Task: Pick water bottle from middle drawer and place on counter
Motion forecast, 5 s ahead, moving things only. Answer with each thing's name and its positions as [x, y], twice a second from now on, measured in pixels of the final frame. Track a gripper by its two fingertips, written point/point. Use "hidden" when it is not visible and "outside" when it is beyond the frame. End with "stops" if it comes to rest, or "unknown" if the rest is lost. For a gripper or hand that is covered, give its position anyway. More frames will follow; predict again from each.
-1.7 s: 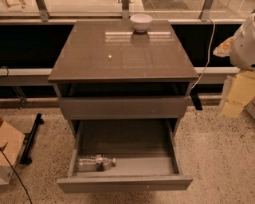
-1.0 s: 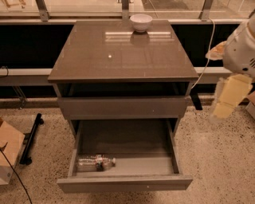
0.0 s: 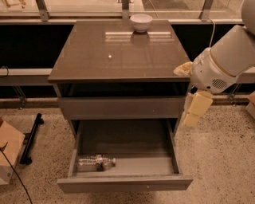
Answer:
robot gripper with yellow fingers: [174, 72]/[184, 128] [160, 82]/[170, 138] [148, 94]/[158, 146] [137, 102]/[146, 149] [132, 106]/[139, 151] [129, 110]/[135, 153] [127, 113]/[130, 154] [125, 116]/[126, 155] [121, 119]/[120, 157] [118, 122]/[116, 159] [114, 126]/[113, 161]

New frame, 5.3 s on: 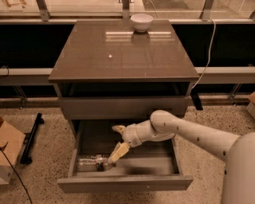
clear plastic water bottle: [96, 163] [96, 163] [96, 163] [96, 163] [96, 163] [96, 160] [96, 157] [96, 156] [98, 152] [112, 148] [123, 132]
robot gripper with yellow fingers: [112, 128]/[110, 162] [110, 131]/[106, 165] [108, 133]/[102, 166] [108, 136]/[98, 167] [107, 139]/[95, 167] [104, 144]/[95, 165] [102, 150]/[95, 163] [102, 150]/[95, 161] [102, 147]/[98, 158] [116, 142]/[112, 155] [129, 123]/[125, 139]

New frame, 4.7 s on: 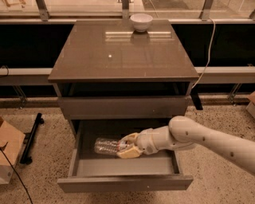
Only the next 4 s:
clear plastic water bottle: [116, 147] [127, 124] [138, 101] [137, 74] [136, 68] [137, 55] [136, 47] [135, 45] [134, 49]
robot gripper with yellow fingers: [121, 140]/[117, 154] [132, 115]/[129, 132] [144, 89]/[141, 110] [143, 61]/[141, 83] [142, 55]/[139, 77] [143, 43]/[139, 64] [143, 36]/[139, 55] [141, 36]/[137, 52] [140, 42]/[136, 55]

